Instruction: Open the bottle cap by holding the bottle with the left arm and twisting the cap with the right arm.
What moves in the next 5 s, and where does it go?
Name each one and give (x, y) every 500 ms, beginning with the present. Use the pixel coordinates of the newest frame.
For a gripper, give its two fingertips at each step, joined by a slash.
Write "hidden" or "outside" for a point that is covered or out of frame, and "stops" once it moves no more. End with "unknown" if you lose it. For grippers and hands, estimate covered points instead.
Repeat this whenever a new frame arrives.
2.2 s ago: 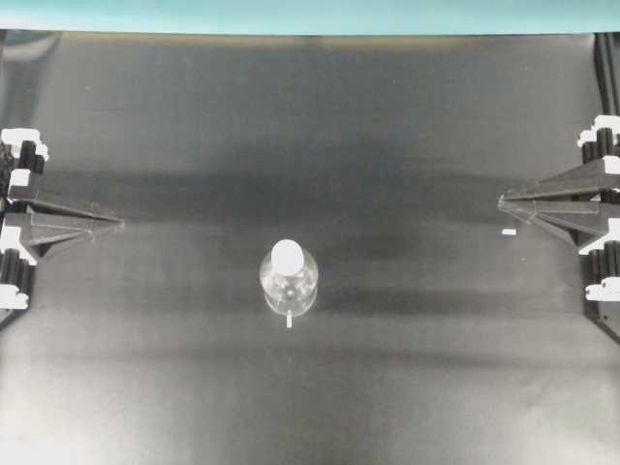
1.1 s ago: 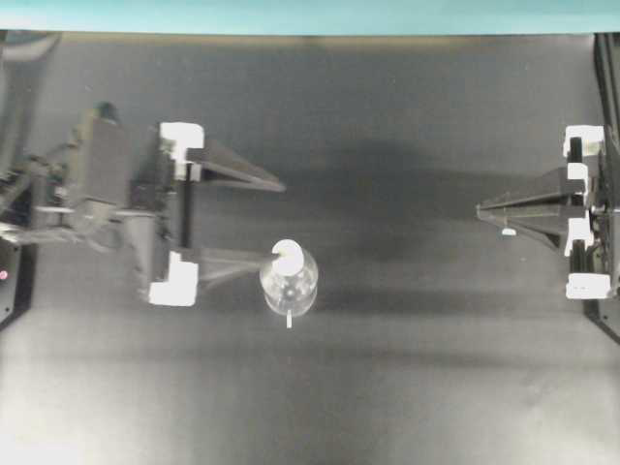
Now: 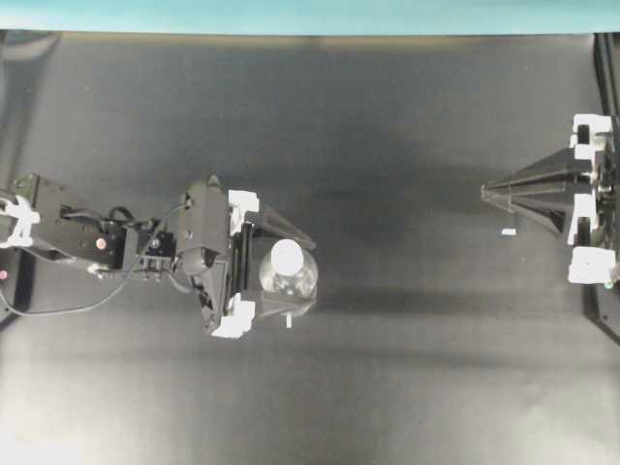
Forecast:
robot's left gripper: (328, 233)/(326, 300) (320, 254)/(318, 315) (316, 262)/(314, 313) (313, 266)/(310, 317) stops
robot's right gripper: (493, 197)/(493, 189) (507, 201)/(508, 193) (488, 229)/(489, 221) (428, 264)/(440, 226) (307, 265)/(359, 223) (260, 264)/(317, 229) (263, 268)/(319, 233) (275, 268)/(313, 244) (281, 271)/(304, 243) (296, 279)/(293, 244) (304, 278)/(286, 246)

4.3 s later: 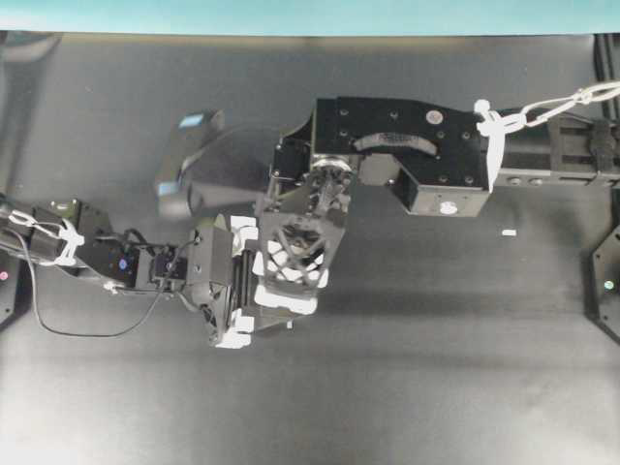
robot's right gripper: (287, 278)/(295, 244) (304, 279)/(287, 246) (304, 275)/(285, 243) (312, 287)/(278, 227) (304, 288)/(302, 215) (271, 281)/(314, 223) (263, 283)/(310, 231) (270, 289)/(312, 243) (271, 266)/(302, 235) (276, 269)/(305, 240) (282, 287)/(310, 255)

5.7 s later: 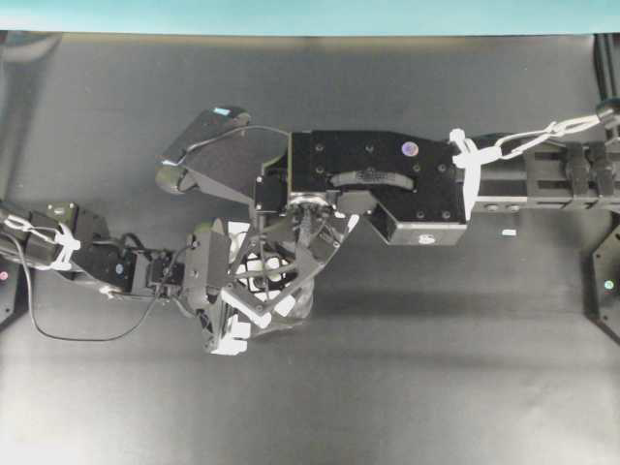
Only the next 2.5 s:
robot's right gripper: (279, 295)/(312, 253) (281, 287)/(306, 256) (287, 283)/(301, 251) (296, 282)/(281, 250) (301, 277)/(279, 249) unknown

